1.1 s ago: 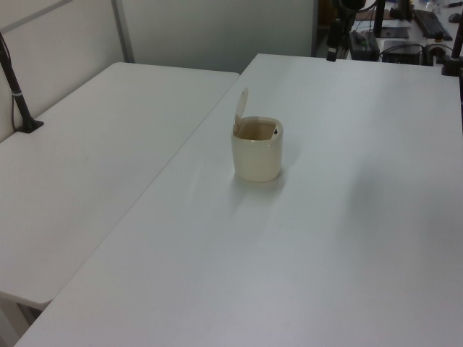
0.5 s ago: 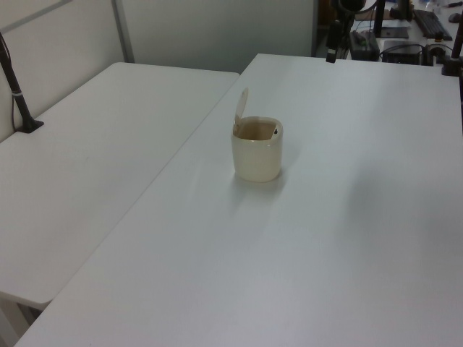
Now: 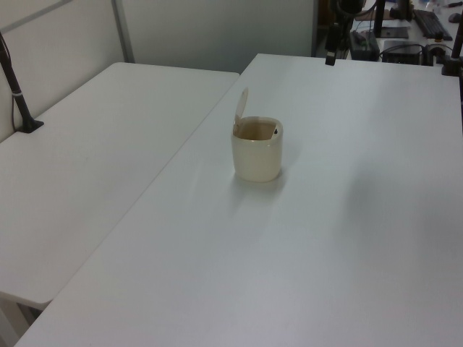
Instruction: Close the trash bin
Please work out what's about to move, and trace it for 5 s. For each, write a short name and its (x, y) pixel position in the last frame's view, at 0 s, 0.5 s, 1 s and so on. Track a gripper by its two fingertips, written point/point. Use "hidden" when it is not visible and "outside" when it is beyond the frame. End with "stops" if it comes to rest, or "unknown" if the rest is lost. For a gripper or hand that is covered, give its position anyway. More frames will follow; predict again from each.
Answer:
cream trash bin lid: (241, 107) (241, 107) (241, 107) (241, 107) (241, 107) (242, 108) (246, 109) (253, 121) (256, 129) stops
gripper: (339, 52)/(330, 66) (324, 62)/(300, 71) (286, 60)/(254, 54) (243, 66)/(222, 55) (225, 75)/(225, 75) (230, 92)/(230, 92) (243, 95)/(243, 95) (259, 112)/(259, 112) (264, 129)/(264, 129) (264, 121)/(264, 121) (295, 78)/(294, 78)

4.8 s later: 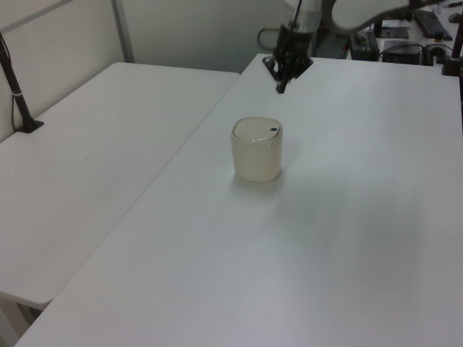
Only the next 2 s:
gripper: (281, 91)/(280, 91) (322, 57)/(309, 60) (339, 47)/(319, 56) (341, 45)/(329, 58) (356, 43)/(349, 58)

